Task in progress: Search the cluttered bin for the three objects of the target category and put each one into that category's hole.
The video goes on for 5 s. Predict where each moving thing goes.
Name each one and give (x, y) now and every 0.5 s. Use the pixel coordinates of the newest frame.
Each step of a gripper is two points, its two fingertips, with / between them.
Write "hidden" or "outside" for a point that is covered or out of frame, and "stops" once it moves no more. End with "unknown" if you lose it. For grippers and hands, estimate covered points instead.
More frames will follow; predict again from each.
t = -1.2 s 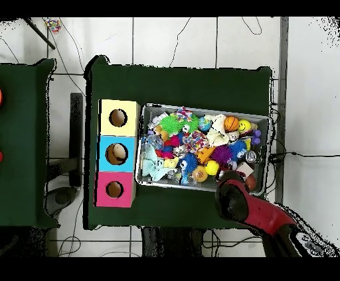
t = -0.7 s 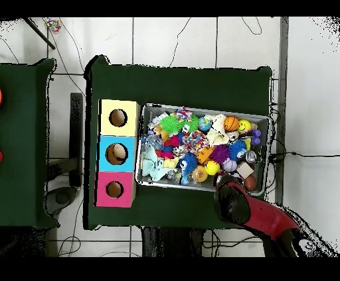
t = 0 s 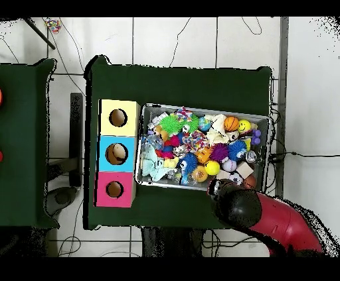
robot gripper: (214, 182)/(222, 185) (194, 174)/(203, 177) (169, 160)/(177, 162) (158, 162)/(166, 164) (151, 175)/(160, 177) (139, 193)/(147, 195) (113, 200)/(122, 202) (111, 200)/(120, 202) (117, 199)/(126, 201) (119, 204)/(127, 206) (115, 210)/(124, 212)

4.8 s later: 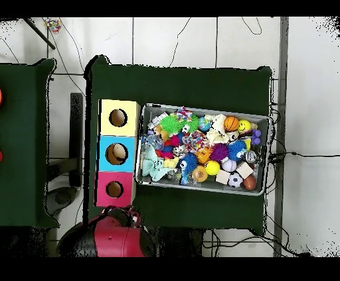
robot gripper: (117, 208)/(125, 210) (113, 212)/(122, 214) (111, 214)/(120, 216) (110, 216)/(119, 218) (111, 218)/(120, 221) (110, 218)/(119, 221) (117, 210)/(126, 212) (120, 203)/(128, 205) (113, 201)/(121, 204) (107, 203)/(115, 206) (110, 202)/(118, 204)

